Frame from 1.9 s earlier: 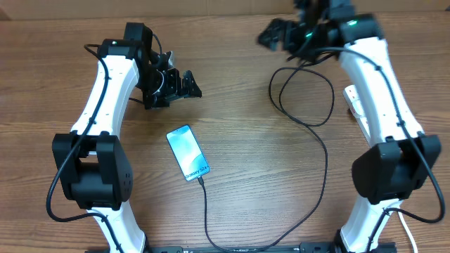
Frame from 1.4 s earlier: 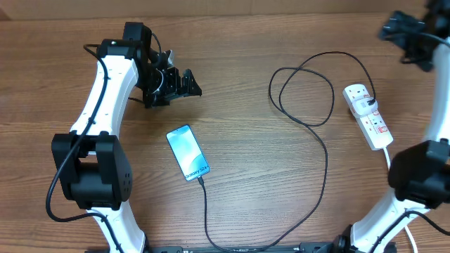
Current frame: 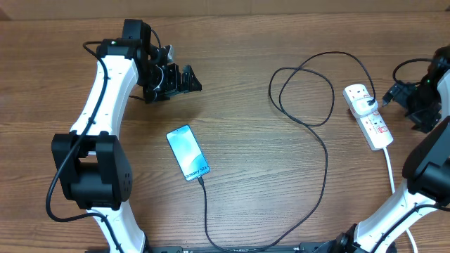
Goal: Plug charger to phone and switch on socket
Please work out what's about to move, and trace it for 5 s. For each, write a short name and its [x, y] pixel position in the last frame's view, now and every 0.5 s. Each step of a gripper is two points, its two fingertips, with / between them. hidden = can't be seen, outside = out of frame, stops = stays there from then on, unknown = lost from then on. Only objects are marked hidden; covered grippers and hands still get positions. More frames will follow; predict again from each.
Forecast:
robot's right gripper: [386, 106]/[414, 127] [383, 109]/[411, 130] [380, 111]/[408, 132] [379, 110]/[407, 130] [378, 111]/[406, 131] [377, 111]/[404, 131] stops

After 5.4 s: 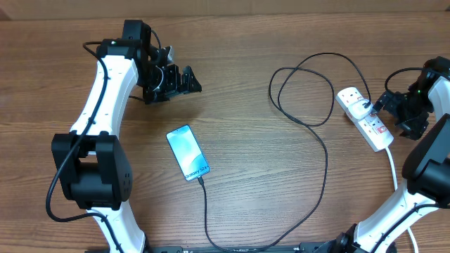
robot's right gripper: [374, 113]/[401, 133] [373, 114]/[400, 134] [373, 114]/[401, 134] [373, 114]/[400, 135] [373, 114]/[399, 135] [373, 114]/[401, 133] [372, 115]/[400, 134] [372, 115]/[400, 134] [375, 109]/[404, 128] [380, 89]/[410, 109] [406, 42]/[437, 67]

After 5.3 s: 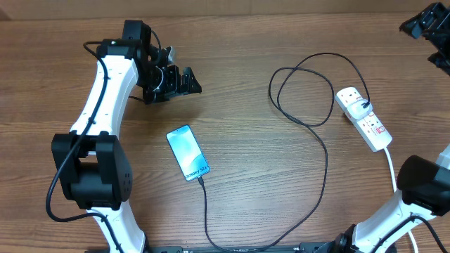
robot's left gripper: [171, 99]/[199, 90] [171, 99]/[199, 90] [167, 93]/[196, 86] [147, 70]/[186, 73] [134, 110]/[175, 117] [114, 136]/[153, 138] [118, 148]/[152, 144] [116, 151]/[151, 147] stops

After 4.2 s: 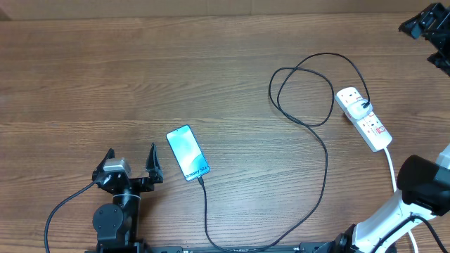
robot's right gripper: [401, 29]/[429, 56] [401, 29]/[429, 56] [401, 29]/[429, 56] outside/[422, 20] outside [342, 47]/[380, 52] [344, 101]/[383, 102] [333, 132]/[369, 132] [326, 141]/[363, 139] [328, 141]/[366, 140] [329, 140]/[367, 140]

